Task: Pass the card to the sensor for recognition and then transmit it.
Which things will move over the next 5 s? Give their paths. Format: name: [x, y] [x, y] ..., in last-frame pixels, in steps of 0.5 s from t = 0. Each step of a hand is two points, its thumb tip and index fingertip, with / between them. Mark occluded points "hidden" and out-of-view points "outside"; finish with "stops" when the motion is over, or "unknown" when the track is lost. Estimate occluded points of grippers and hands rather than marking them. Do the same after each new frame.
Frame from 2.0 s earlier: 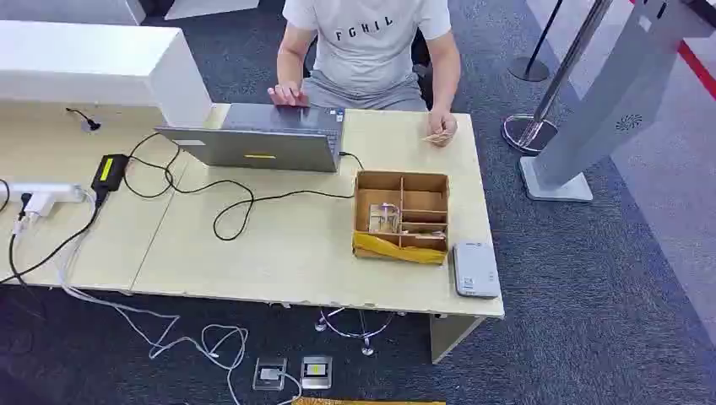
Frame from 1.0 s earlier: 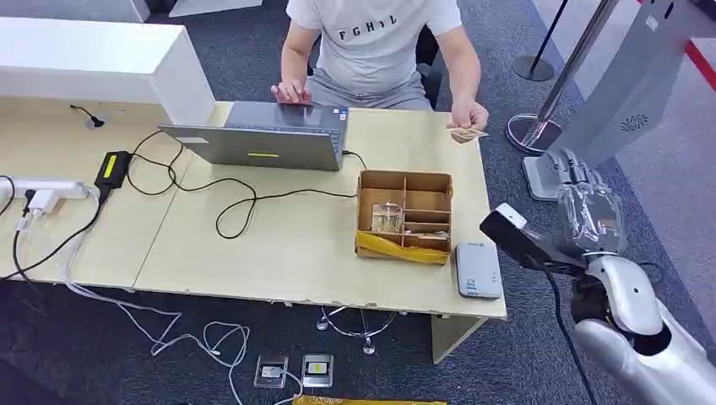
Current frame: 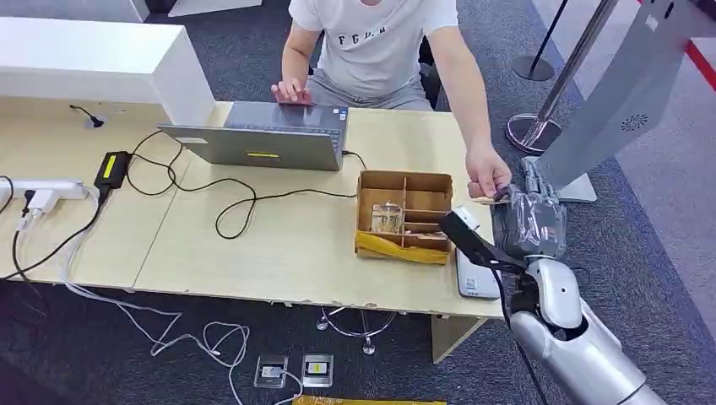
yellow patterned card: [489, 201] [502, 219] [492, 248] [487, 255] [502, 223] [517, 190] [533, 158] [487, 143] [442, 128] [405, 119] [399, 131]
human hand on the right: [489, 196]/[478, 196] [455, 157]/[449, 166] [425, 154]/[425, 163] [425, 154]/[425, 163] [426, 145]/[427, 155] [427, 136]/[430, 146] [428, 128]/[432, 138] [422, 122]/[425, 130] [416, 116]/[418, 123] [409, 114]/[411, 121] [404, 128]/[404, 138]
five-fingered robot hand: [496, 199]/[507, 190] [499, 227]/[510, 201] [486, 251]/[496, 233] [481, 262]/[491, 246] [496, 231]/[508, 213] [510, 200]/[525, 180] [525, 169]/[543, 147] [504, 183]/[523, 144] [483, 198]/[503, 141] [468, 214]/[489, 143] [477, 238]/[497, 167]

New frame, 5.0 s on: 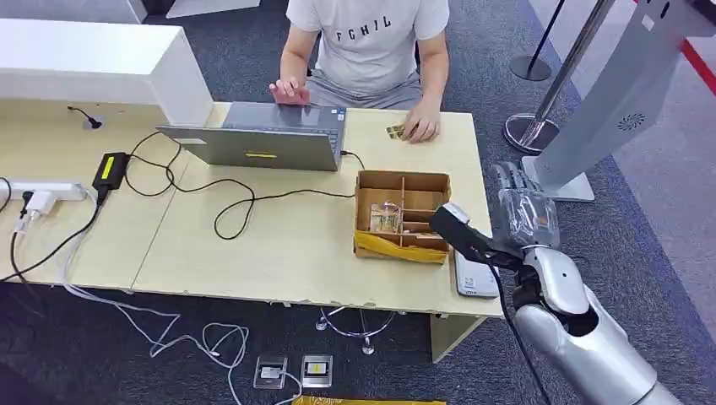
five-fingered robot hand: [477, 238]/[497, 167] [457, 249]/[475, 181] [439, 259]/[455, 193] [424, 261]/[442, 195] [412, 263]/[430, 199] [416, 258]/[430, 207] [428, 253]/[441, 210] [430, 253]/[442, 211] [429, 242]/[435, 223] [424, 244]/[430, 223] [421, 255]/[428, 215]

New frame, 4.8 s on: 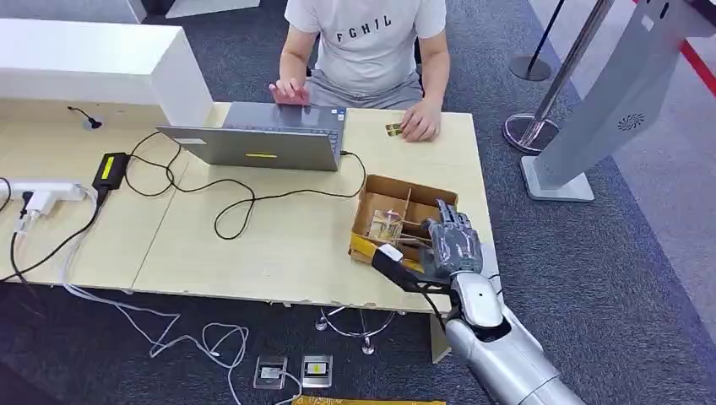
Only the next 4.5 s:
human hand on the right: [402, 128]/[404, 138] [402, 128]/[404, 138] [402, 128]/[404, 138] [402, 128]/[404, 138] [402, 128]/[404, 138] [402, 128]/[404, 138] [402, 128]/[404, 138] [402, 128]/[404, 138] [403, 129]/[407, 140] [408, 137]/[421, 154]
five-fingered robot hand: [423, 248]/[426, 222] [417, 265]/[430, 205] [412, 263]/[425, 203] [407, 262]/[420, 204] [402, 263]/[414, 206] [398, 261]/[407, 212] [399, 246]/[403, 229] [400, 240]/[404, 223] [401, 216]/[406, 197] [401, 202]/[406, 182]

